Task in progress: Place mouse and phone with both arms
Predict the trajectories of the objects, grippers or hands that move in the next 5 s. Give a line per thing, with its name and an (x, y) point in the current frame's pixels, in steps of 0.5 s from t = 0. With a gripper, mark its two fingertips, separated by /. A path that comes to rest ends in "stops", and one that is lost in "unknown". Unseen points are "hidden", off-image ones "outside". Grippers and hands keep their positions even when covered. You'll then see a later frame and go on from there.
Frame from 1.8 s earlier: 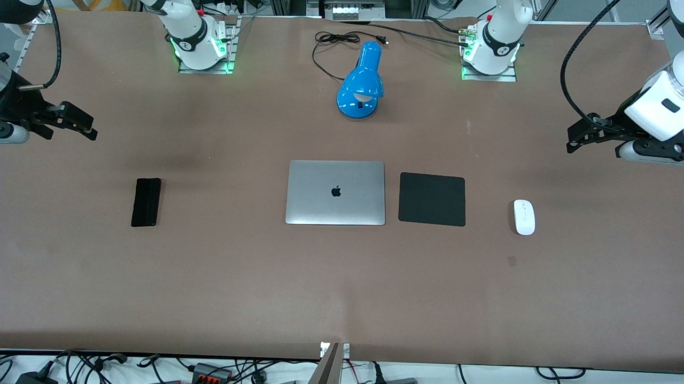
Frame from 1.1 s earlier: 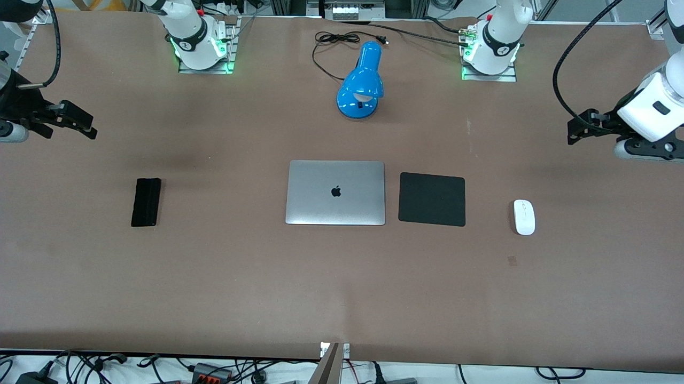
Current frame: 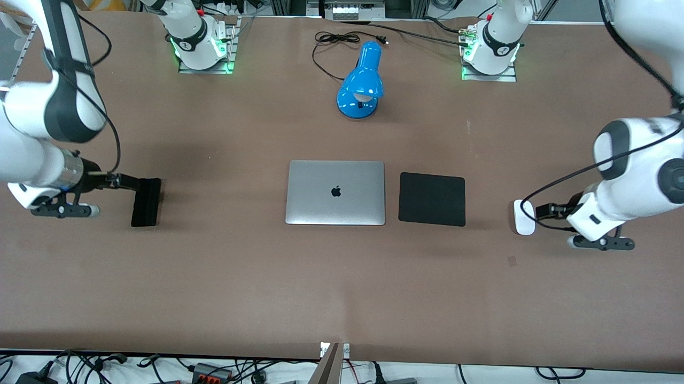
black phone: (146, 203) (146, 203) (146, 203) (146, 203) (146, 203) (146, 203) (145, 201) (162, 203) (209, 203) (246, 201) (259, 199)
white computer mouse: (524, 217) (524, 217) (524, 217) (524, 217) (528, 216) (500, 206) (456, 201) (438, 202) stops
robot's left gripper: (540, 216)/(573, 217) (517, 221)/(546, 223) (508, 221)/(536, 224) (513, 219)/(535, 221) (517, 221)/(535, 222) (500, 207)/(521, 211) (432, 203)/(451, 206) (428, 203)/(446, 205) (422, 205)/(446, 208) (449, 214)/(479, 216) (507, 191)/(545, 196)
robot's right gripper: (103, 185)/(135, 186) (118, 196)/(147, 199) (126, 203)/(153, 206) (130, 203)/(157, 207) (132, 202)/(158, 205) (133, 201)/(159, 204) (133, 201)/(155, 203) (139, 201)/(163, 202) (206, 204)/(230, 206) (238, 199)/(260, 200) (246, 200)/(268, 201)

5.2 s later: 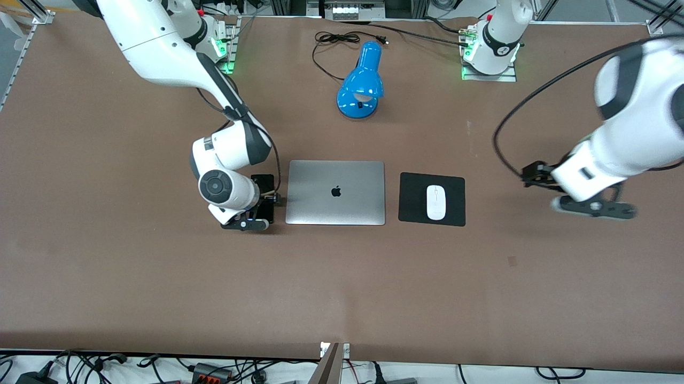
robot's left gripper: (528, 183)/(568, 189) (553, 185)/(598, 190) (570, 175)/(616, 179) (568, 160)/(611, 163) (567, 144)/(609, 147) (574, 144)/(617, 147) stops
robot's right gripper: (250, 199)/(272, 200) (253, 197)/(275, 197) (243, 204)/(271, 205) (199, 198)/(232, 201) (136, 202)/(173, 204) (72, 193)/(112, 196) (56, 184)/(98, 186) (68, 164)/(108, 166) (64, 156)/(104, 157) (68, 152)/(107, 152) (56, 152)/(96, 152)

